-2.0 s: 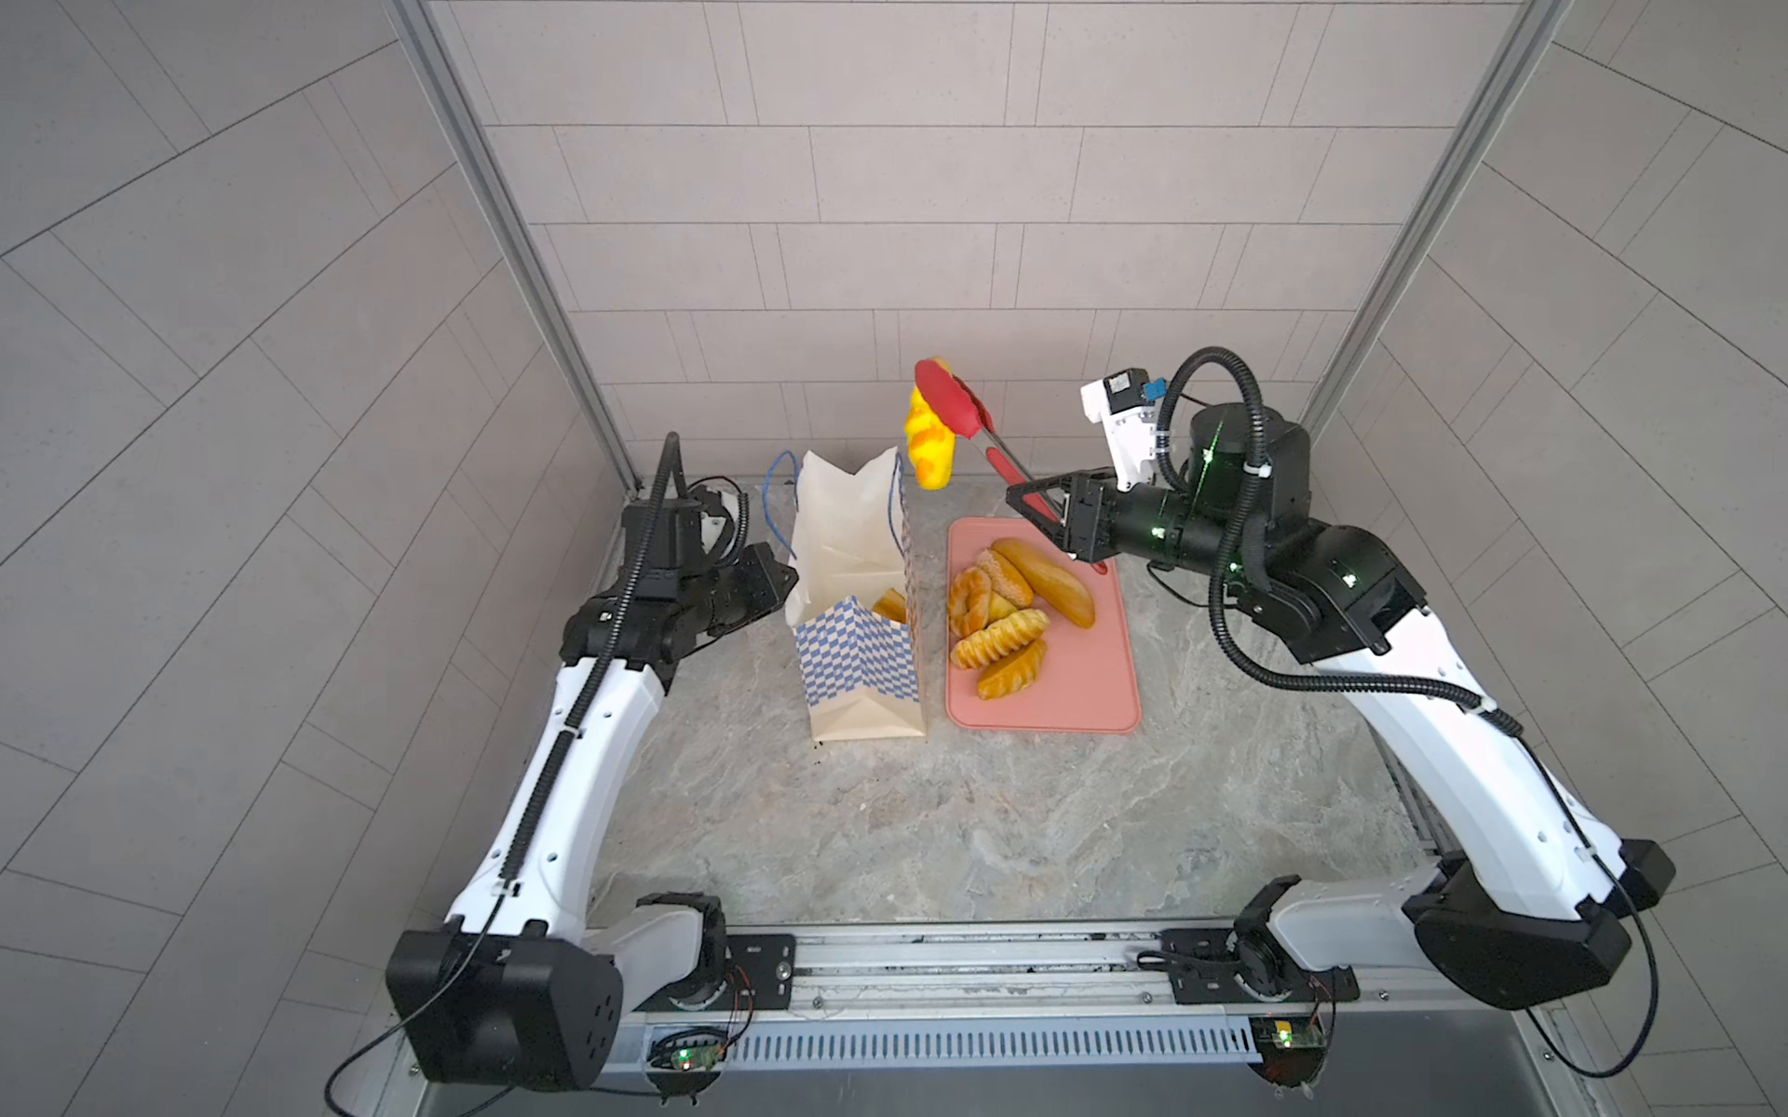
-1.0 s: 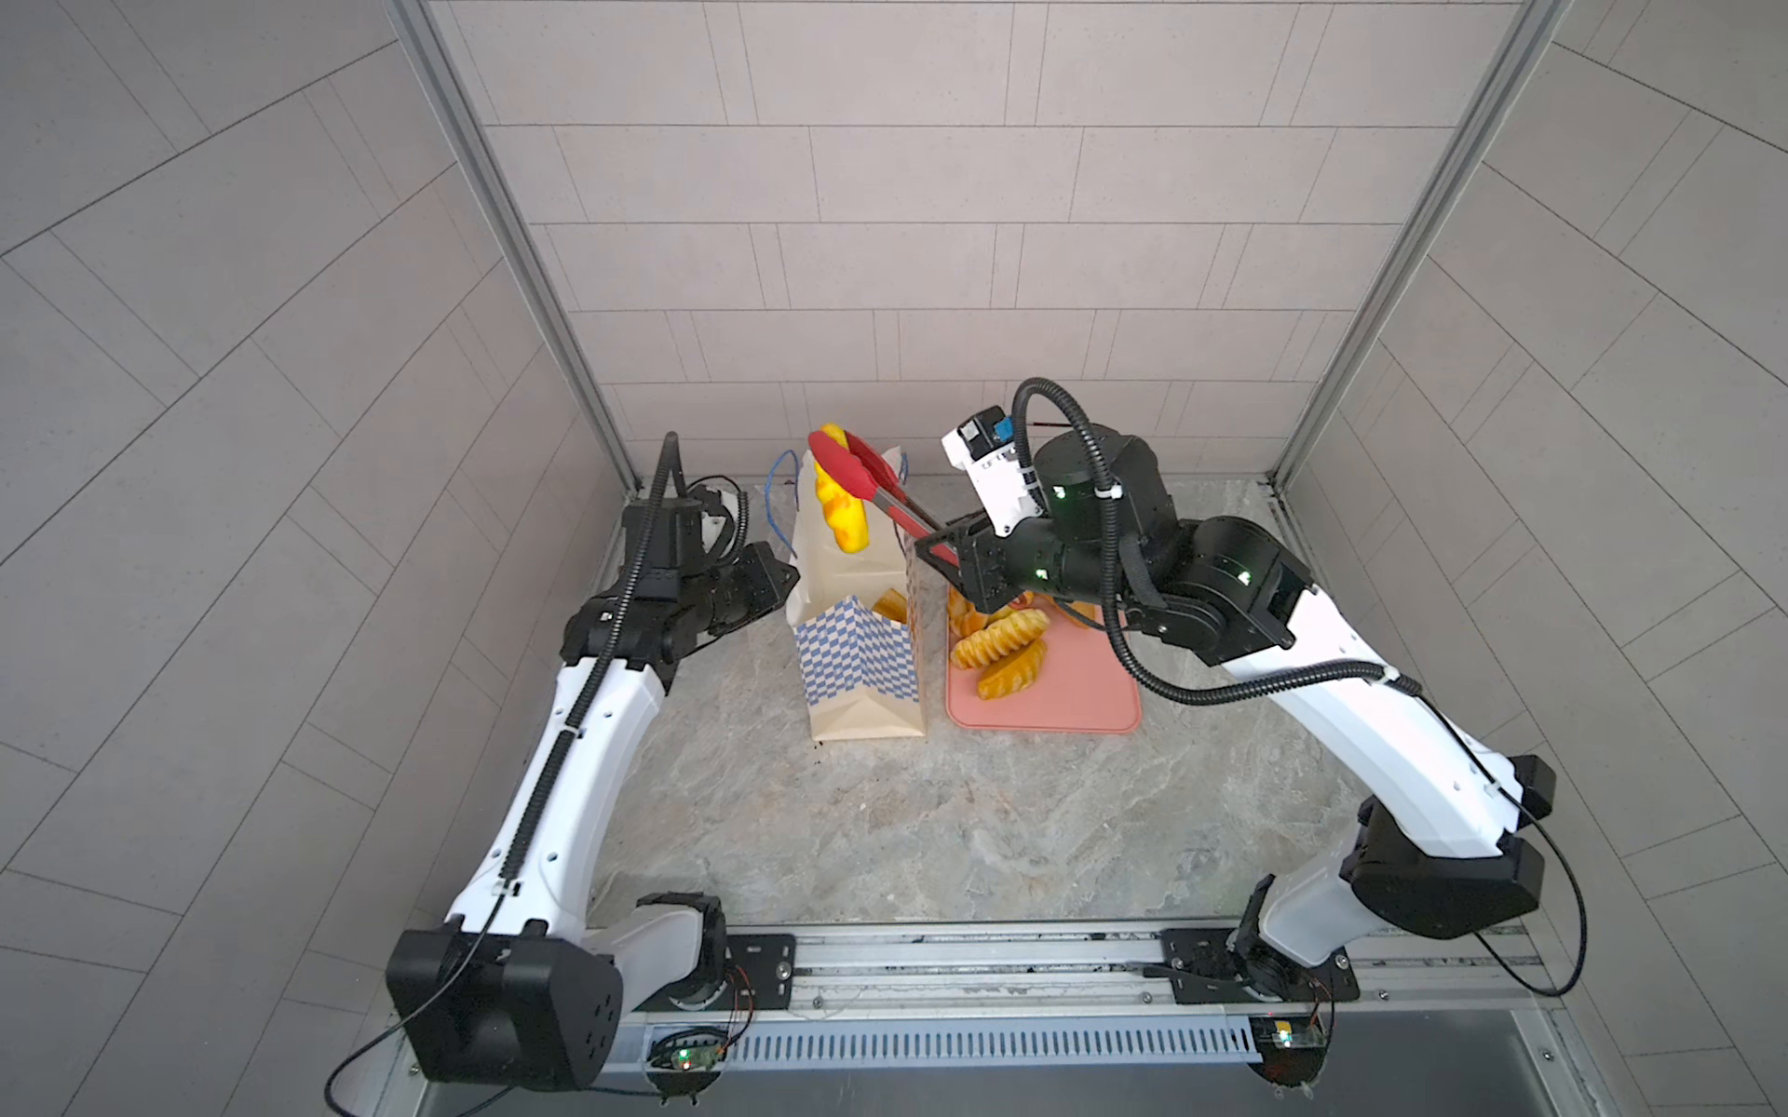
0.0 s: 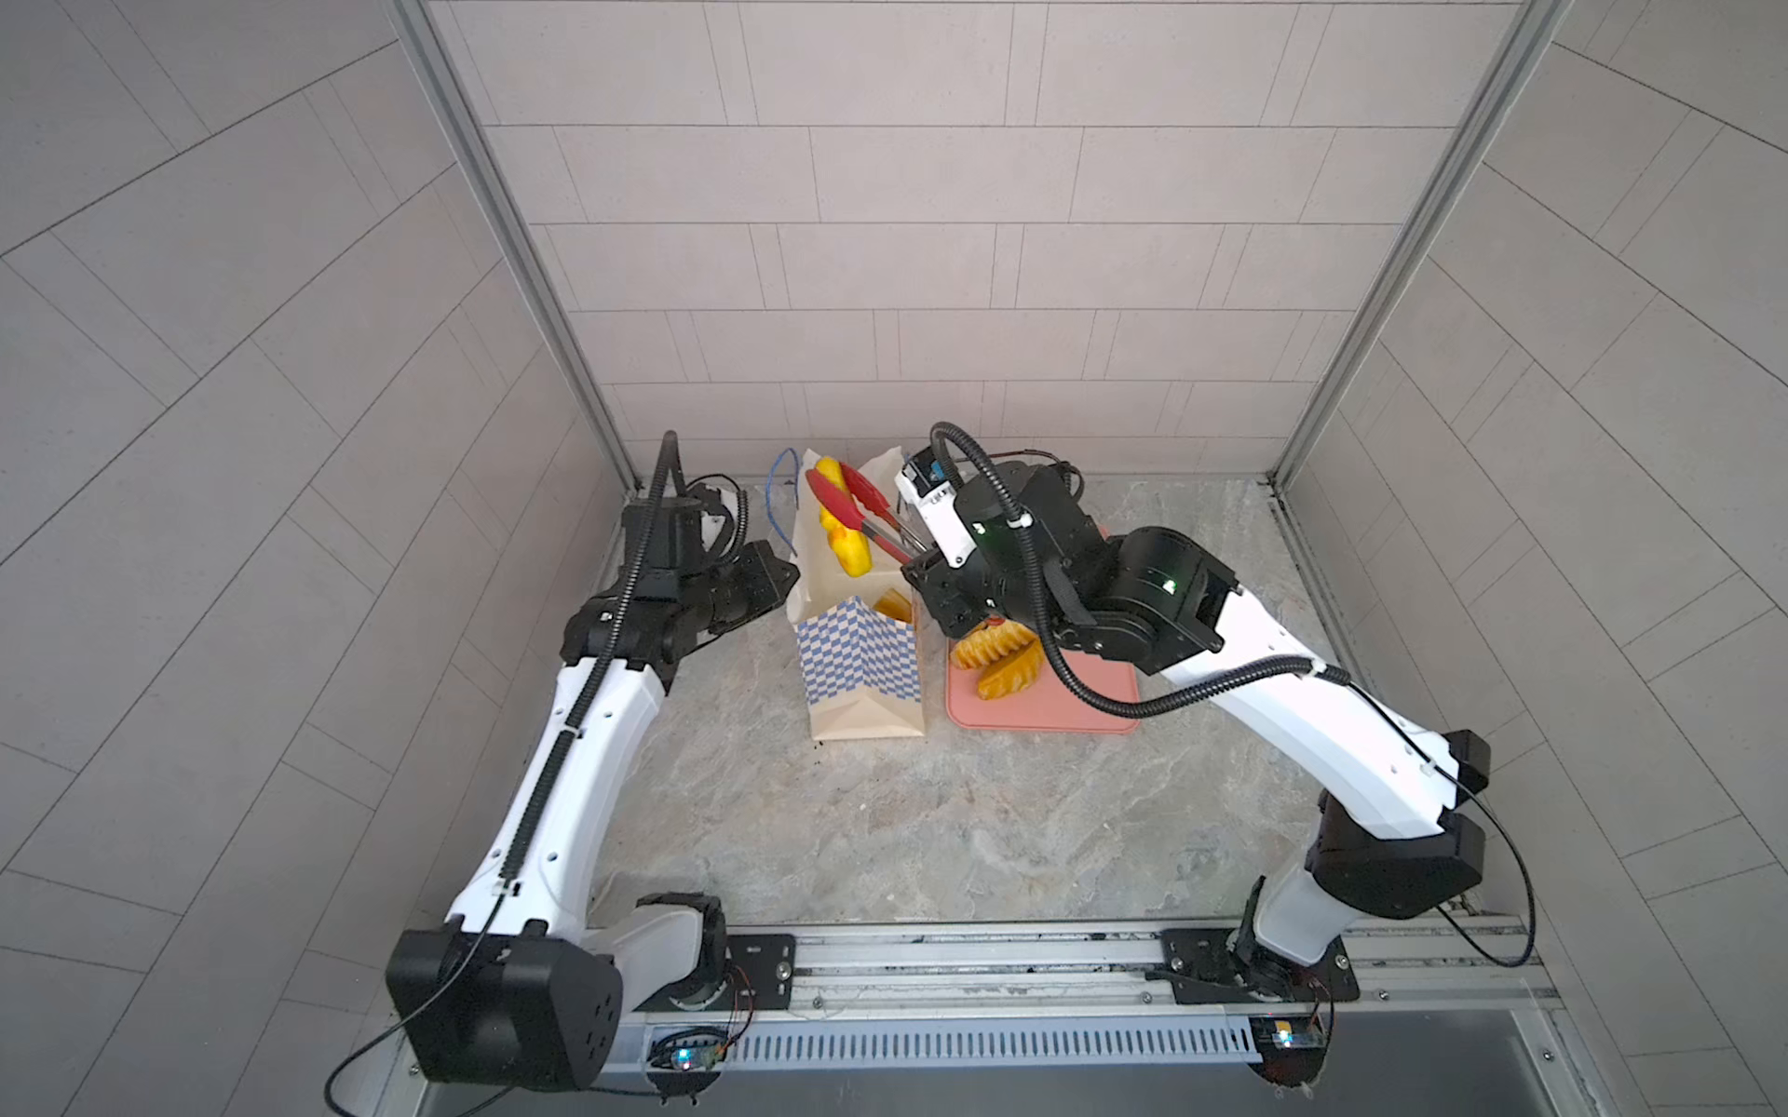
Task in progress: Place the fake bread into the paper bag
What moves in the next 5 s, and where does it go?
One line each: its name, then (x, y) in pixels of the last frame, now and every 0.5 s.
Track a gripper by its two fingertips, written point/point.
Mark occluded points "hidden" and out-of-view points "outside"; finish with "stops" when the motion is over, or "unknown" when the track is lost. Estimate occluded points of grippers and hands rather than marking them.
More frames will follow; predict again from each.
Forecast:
red tongs: (877, 522) (880, 527) (880, 522) (882, 515) (906, 495) (978, 466) (1077, 489) (1105, 555) (1097, 587) (1088, 610) (1078, 623)
right gripper: (902, 570)/(933, 553) (895, 574)/(929, 555) (893, 571)/(929, 550) (894, 564)/(933, 542) (922, 544)/(959, 523) (988, 521)/(1029, 507) (1078, 536)/(1113, 524) (1098, 586)/(1126, 572) (1092, 613)/(1116, 598) (1083, 635)/(1106, 619) (1072, 648)/(1095, 632)

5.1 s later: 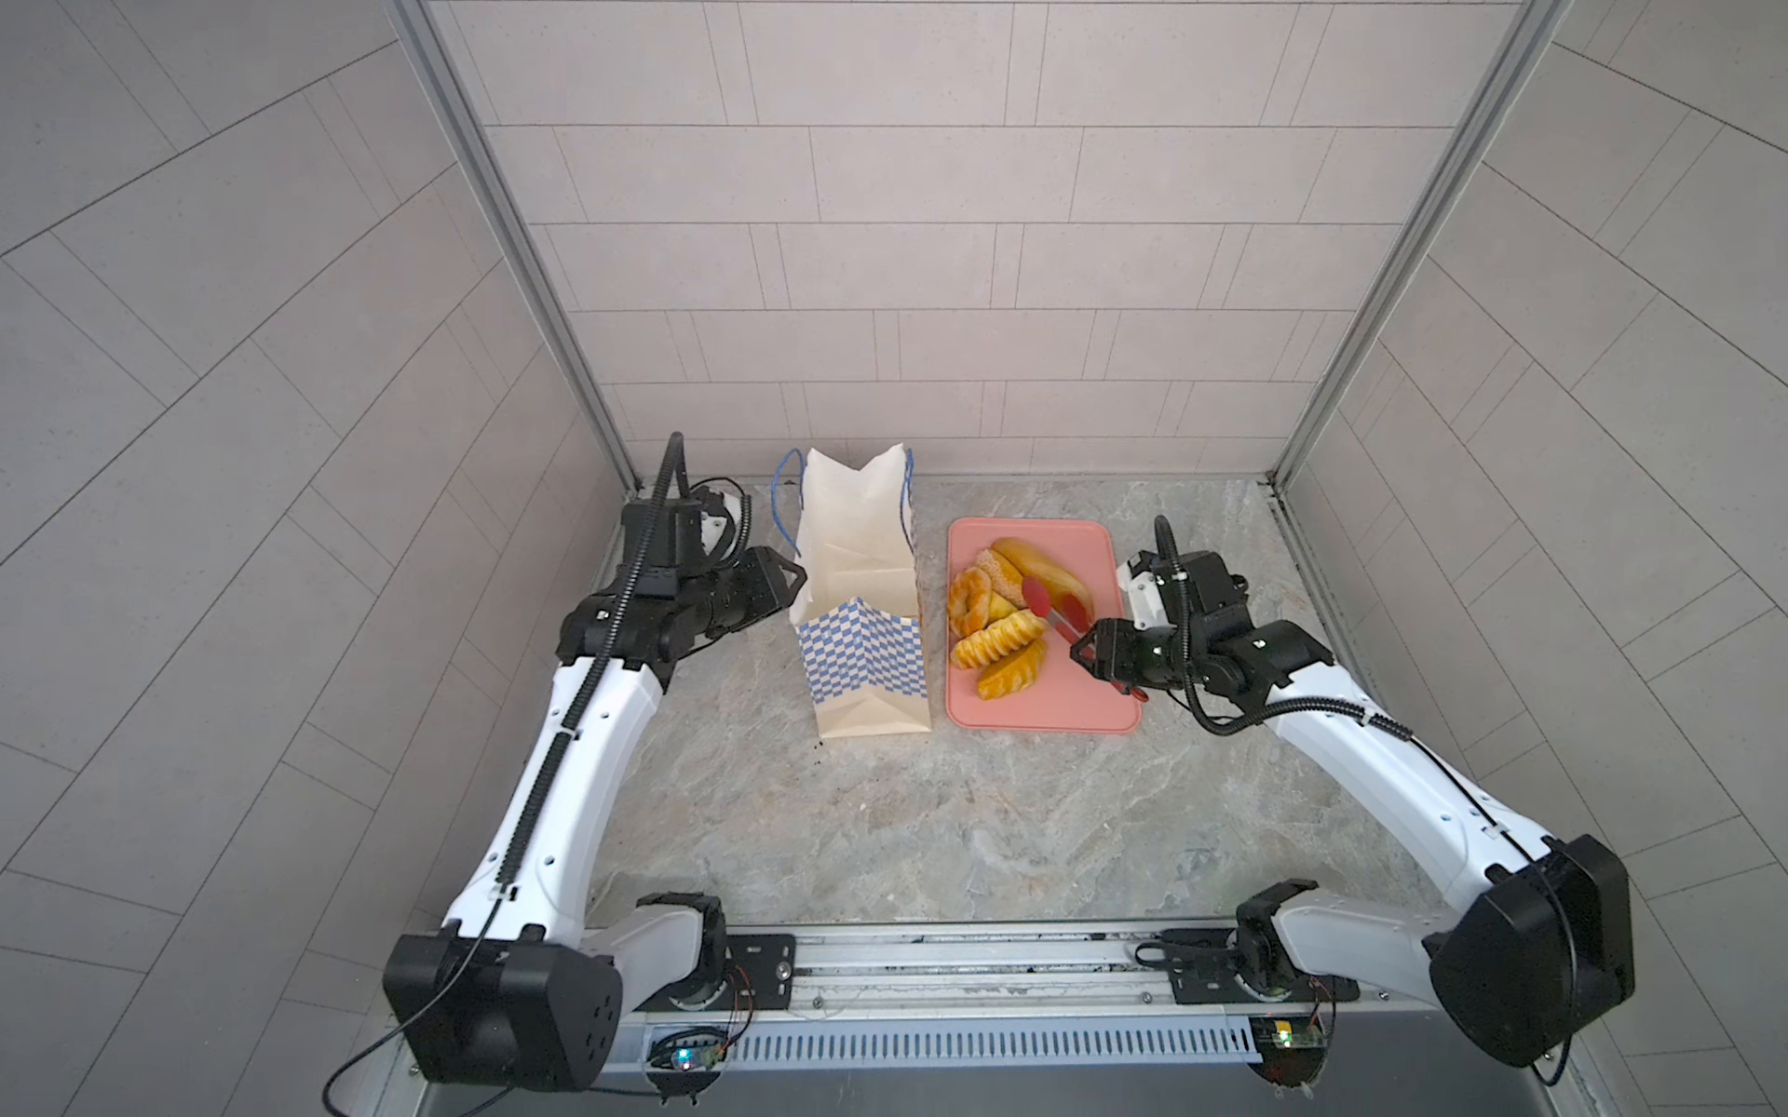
red tongs: (1076, 626) (1064, 631) (1058, 632) (1058, 635) (1064, 633) (1069, 625) (1074, 617) (1096, 602) (1120, 581) (1146, 551) (1166, 512)
long ridged bread: (1000, 639) (1000, 639) (999, 639) (996, 639) (997, 636) (1002, 626) (1007, 617) (1023, 602) (1044, 579) (1071, 542) (1087, 498)
oval orange bread: (1011, 670) (1011, 670) (1011, 670) (1011, 670) (1016, 673) (1027, 680) (1039, 688) stops
right gripper: (1070, 651)/(1092, 634) (1062, 655)/(1084, 638) (1057, 656)/(1079, 639) (1054, 657)/(1076, 641) (1060, 657)/(1079, 640) (1069, 650)/(1089, 635) (1079, 644)/(1098, 630) (1100, 630)/(1117, 619) (1123, 609)/(1139, 598) (1149, 581)/(1166, 569) (1168, 546)/(1186, 536)

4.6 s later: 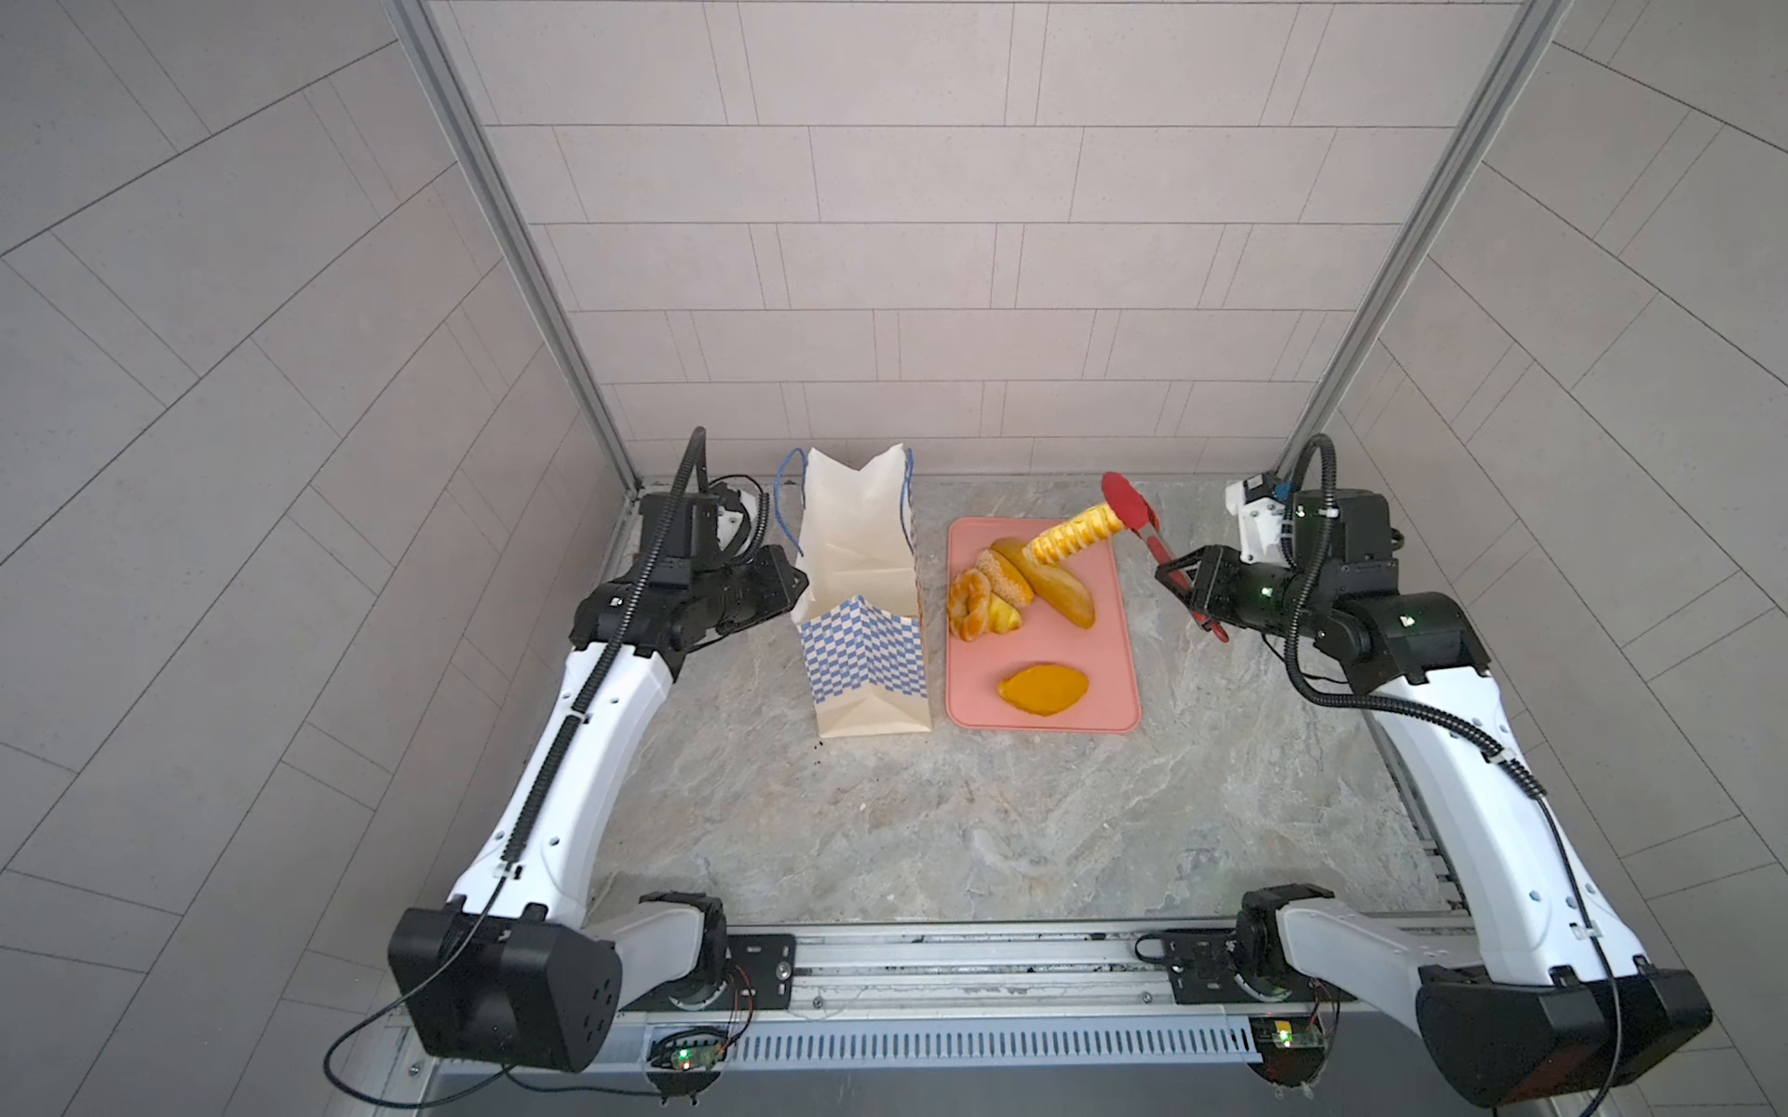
red tongs: (1154, 542) (1171, 502) (1184, 468) (1186, 437) (1183, 405) (1165, 384) (1109, 382) (1035, 393) (962, 408) (913, 449) (899, 476)
long ridged bread: (1078, 531) (1090, 487) (1099, 449) (1097, 415) (1092, 379) (1070, 358) (1011, 361) (946, 391) (886, 424) (865, 465) (860, 492)
right gripper: (1157, 572)/(1173, 561) (1172, 536)/(1190, 527) (1182, 506)/(1204, 497) (1184, 479)/(1206, 471) (1182, 453)/(1205, 444) (1165, 435)/(1187, 426) (1111, 432)/(1134, 424) (1050, 448)/(1073, 437) (991, 466)/(1017, 452) (950, 501)/(979, 484) (935, 526)/(963, 506)

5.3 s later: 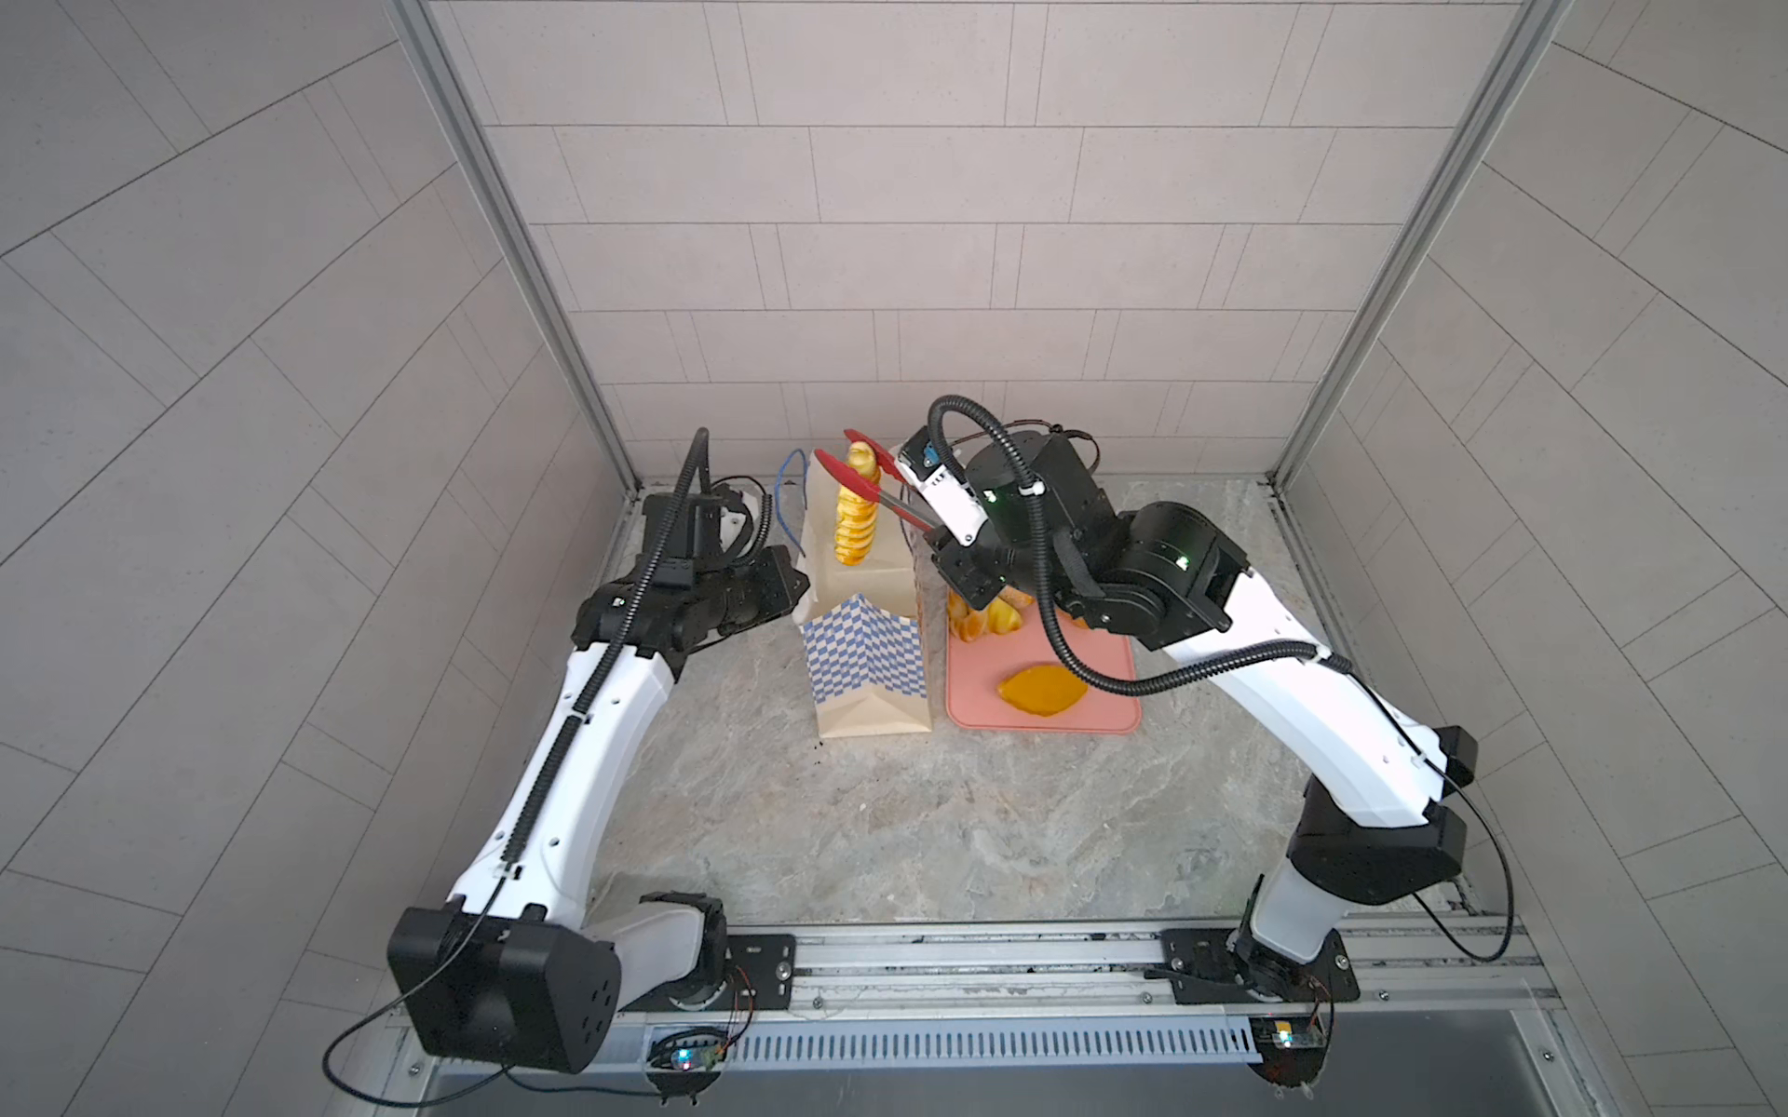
red tongs: (894, 489) (894, 494) (894, 491) (916, 452) (985, 467) (1054, 482) (1104, 502) (1081, 540) (1058, 565) (1029, 585) (1016, 596)
long ridged bread: (858, 505) (883, 578) (872, 600) stops
right gripper: (928, 539)/(956, 517) (919, 547)/(953, 517) (916, 545)/(953, 514) (939, 514)/(972, 486) (999, 520)/(1030, 498) (1058, 526)/(1088, 510) (1102, 537)/(1129, 525) (1079, 567)/(1100, 553) (1056, 587)/(1076, 572) (1029, 607)/(1051, 590) (1015, 616)/(1038, 599)

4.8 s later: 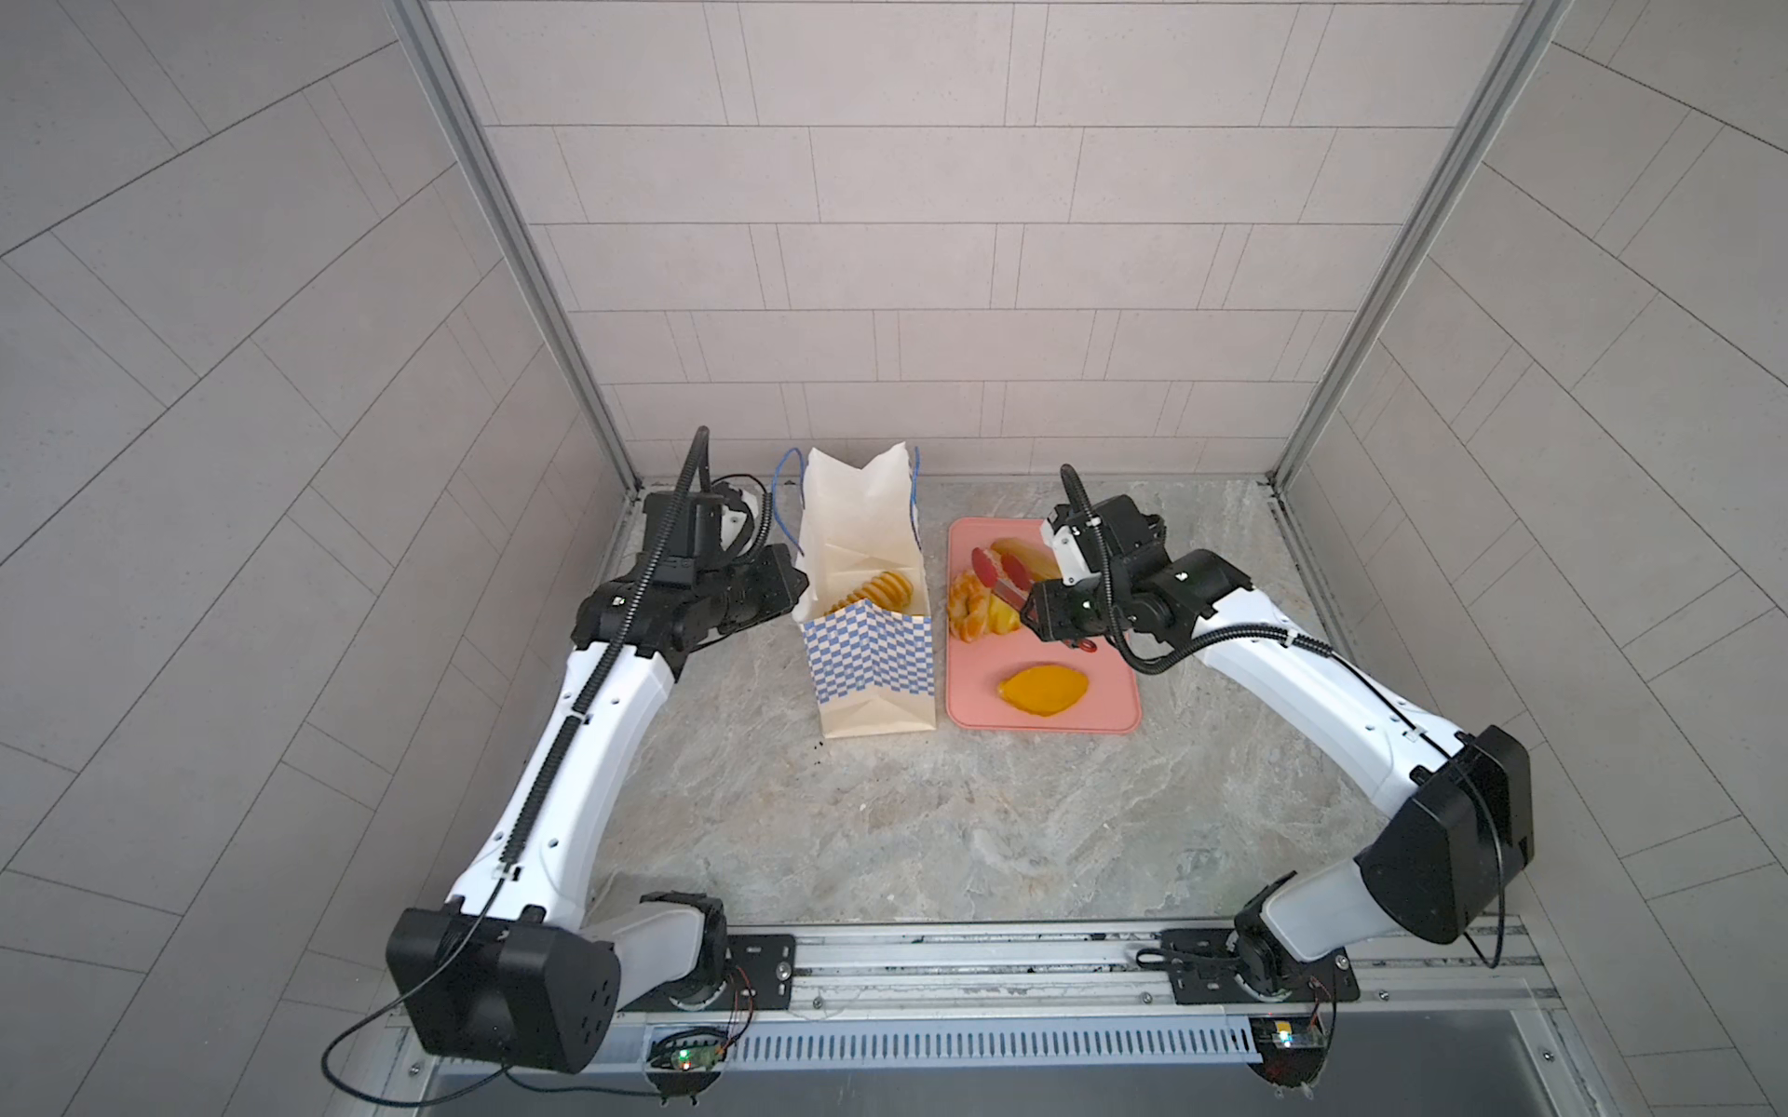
red tongs: (1020, 592) (1011, 603) (1009, 606) (1010, 603) (1016, 589) (1032, 575) (1065, 559) (1091, 537) (1102, 513) (1112, 489) (1115, 466)
ring-shaped bread: (969, 600) (969, 600) (968, 602) (967, 600) (970, 585) (983, 567) (1014, 545) (1037, 515) (1045, 485) (1053, 452) (1050, 419)
right gripper: (1020, 612)/(1042, 595) (1009, 623)/(1031, 606) (1006, 624)/(1026, 609) (1007, 621)/(1027, 607) (1015, 610)/(1035, 596) (1031, 596)/(1051, 583) (1063, 579)/(1083, 566) (1091, 559)/(1111, 548) (1102, 541)/(1122, 529) (1114, 522)/(1134, 512) (1117, 503)/(1140, 494)

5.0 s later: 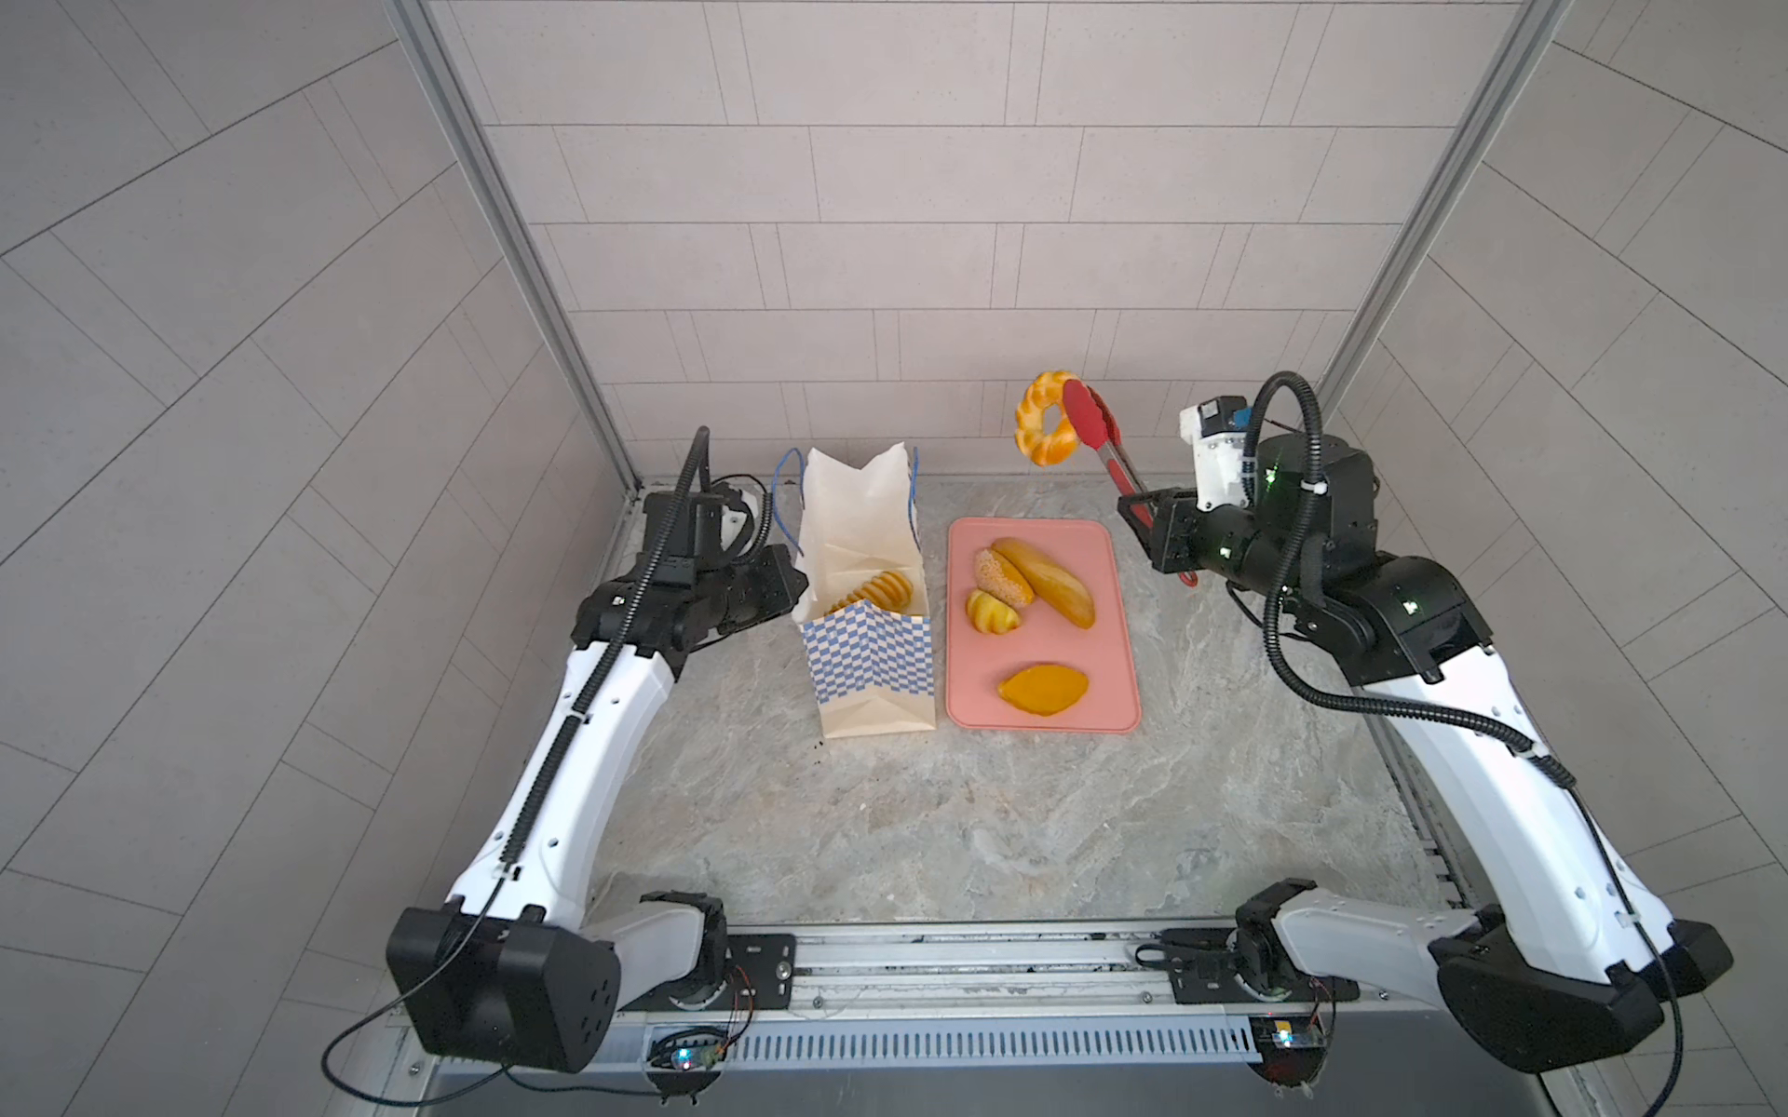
red tongs: (1115, 466) (1106, 447) (1086, 447) (1041, 447) (997, 459) (971, 471) (920, 508) (905, 525) (907, 531) (908, 533) (913, 518)
ring-shaped bread: (1050, 419) (1037, 397) (1011, 393) (958, 396) (915, 417) (895, 437) (857, 480) (852, 503) (871, 558) hidden hidden
right gripper: (1117, 503)/(1140, 494) (1112, 491)/(1134, 483) (1094, 493)/(1116, 485) (1055, 501)/(1079, 491) (1018, 516)/(1044, 504) (999, 530)/(1021, 518) (956, 564)/(981, 551) (942, 578)/(967, 561) stops

